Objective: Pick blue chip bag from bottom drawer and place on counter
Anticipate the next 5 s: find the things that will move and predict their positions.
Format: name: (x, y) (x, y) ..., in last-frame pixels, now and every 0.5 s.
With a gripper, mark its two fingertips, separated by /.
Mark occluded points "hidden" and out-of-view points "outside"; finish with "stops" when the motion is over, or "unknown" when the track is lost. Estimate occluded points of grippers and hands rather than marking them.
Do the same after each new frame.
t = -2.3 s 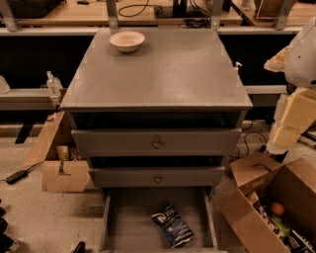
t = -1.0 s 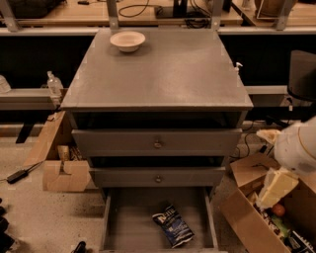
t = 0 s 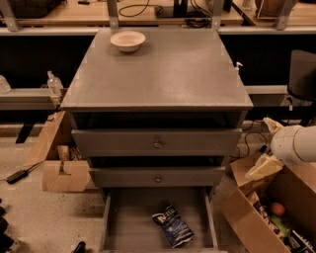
white robot gripper with tan fingers: (264, 119)/(246, 177) (253, 138)/(236, 194) (240, 161)/(221, 212) (227, 181)/(207, 225) (222, 185)/(201, 227) (213, 191)/(194, 233) (200, 196)/(182, 236) (190, 198)/(171, 234) (183, 199)/(164, 233) (184, 201)/(166, 235) (184, 207)/(169, 236)

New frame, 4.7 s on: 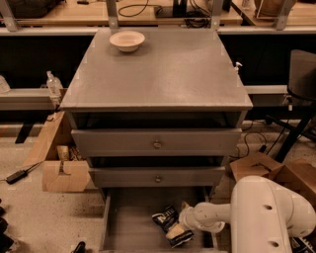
white robot gripper with tan fingers: (184, 202)/(166, 236) (181, 211)/(170, 234) (176, 218)/(171, 229) (173, 222)/(171, 226) (172, 222)/(170, 227) (174, 218)/(167, 235) (181, 208)/(164, 246) (181, 207)/(164, 245) (181, 206)/(164, 243) (179, 208)/(164, 239) (176, 214)/(164, 234)

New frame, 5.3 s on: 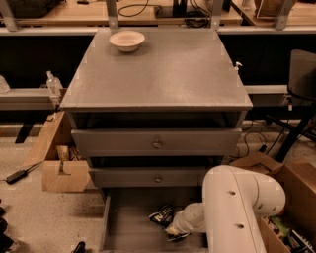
blue chip bag: (169, 223) (169, 223) (169, 222) (175, 225) (183, 223) (193, 217) (198, 207) (200, 191) (201, 175) (200, 136) (192, 96)
white robot gripper with tan fingers: (174, 218)/(165, 230) (173, 220)/(166, 229) (174, 219)/(168, 229) (179, 219)/(176, 232) (188, 215)/(186, 231) (198, 208)/(197, 226) (206, 199)/(204, 218) (208, 182)/(206, 202) (211, 166)/(207, 186) (210, 125)/(205, 145) (203, 84)/(197, 106)

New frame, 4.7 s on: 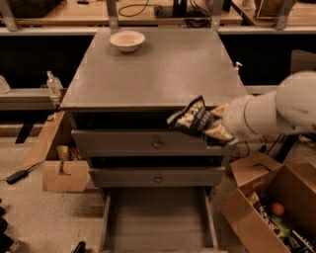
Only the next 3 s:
blue chip bag: (199, 123) (188, 83) (176, 64) (165, 55) (153, 46) (152, 57) (154, 80)
white robot gripper with tan fingers: (210, 112)/(204, 132) (199, 70)/(193, 92) (187, 51)/(181, 73) (175, 43)/(170, 64) (162, 36)/(159, 55) (159, 36)/(156, 62) (159, 31)/(153, 74)

